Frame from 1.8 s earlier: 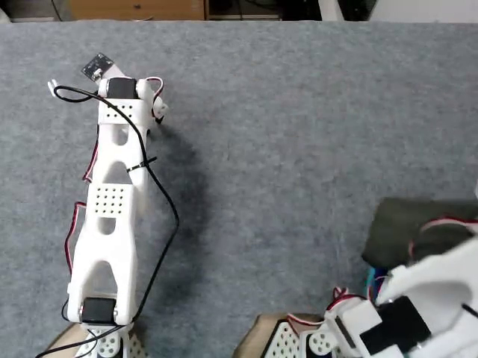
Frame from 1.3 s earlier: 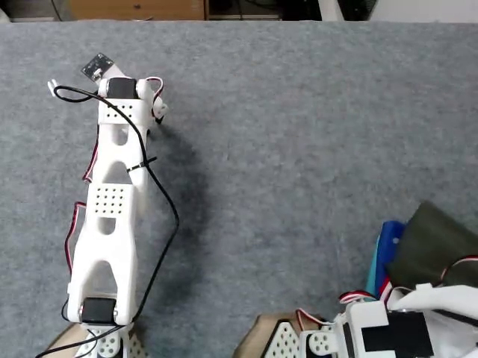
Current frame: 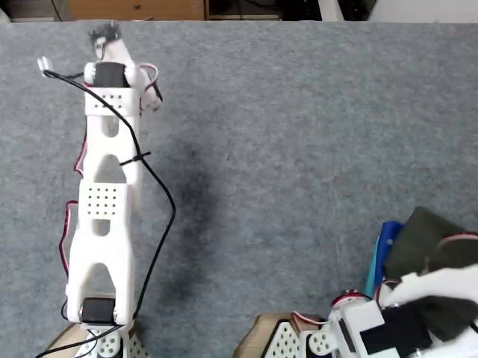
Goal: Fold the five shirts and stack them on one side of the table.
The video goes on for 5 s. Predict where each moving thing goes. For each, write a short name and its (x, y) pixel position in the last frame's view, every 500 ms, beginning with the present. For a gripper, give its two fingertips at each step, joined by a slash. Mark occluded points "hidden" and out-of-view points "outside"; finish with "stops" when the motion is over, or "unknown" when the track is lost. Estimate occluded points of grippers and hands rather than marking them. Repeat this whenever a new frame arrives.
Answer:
left gripper: (134, 113)/(141, 111) (88, 97)/(96, 95) (71, 160)/(78, 158) (84, 226)/(90, 225) (96, 247)/(102, 245) stops
right gripper: outside (445, 157)/(463, 164) (375, 158)/(385, 160) (327, 213)/(335, 213) (318, 236)/(326, 235) stops

